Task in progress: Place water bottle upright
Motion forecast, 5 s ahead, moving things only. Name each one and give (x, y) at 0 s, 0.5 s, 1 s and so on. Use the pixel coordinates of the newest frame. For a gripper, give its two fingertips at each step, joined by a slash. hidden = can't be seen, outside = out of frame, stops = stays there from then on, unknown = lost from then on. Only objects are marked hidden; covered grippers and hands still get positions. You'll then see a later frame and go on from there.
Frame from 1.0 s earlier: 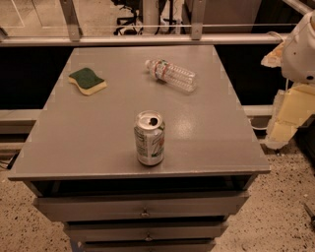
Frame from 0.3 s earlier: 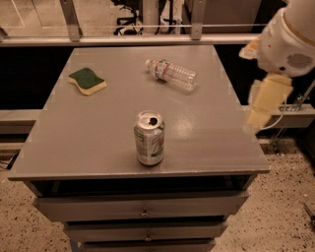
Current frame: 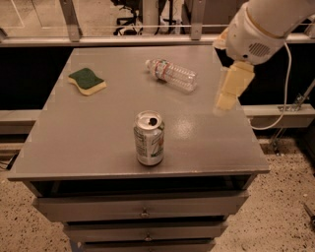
clear plastic water bottle: (172, 75) (173, 75) (174, 75) (174, 75) (174, 75) (174, 74) (175, 69) (178, 58) (179, 52) (175, 52) (170, 54)
robot gripper with yellow fingers: (219, 113)/(214, 44) (178, 91)/(181, 33) (141, 73)/(149, 27) (140, 78)/(150, 35) (147, 82)/(158, 43) (155, 83)/(165, 51) (163, 76)/(168, 61) (165, 64)/(171, 50) (165, 57)/(170, 44) (163, 56)/(167, 43) (160, 58)/(164, 45)

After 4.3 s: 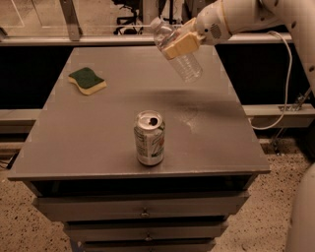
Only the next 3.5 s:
clear plastic water bottle: (177, 51) (172, 53) (167, 56) (164, 61) (164, 67) (164, 71) stops
robot gripper with yellow fingers: (164, 56)/(168, 42) (161, 57)/(165, 44) (158, 59)/(161, 46) (157, 62)/(159, 49) (157, 68)/(160, 56) (157, 73)/(160, 60) (161, 87)/(165, 50) (177, 92)/(180, 48)

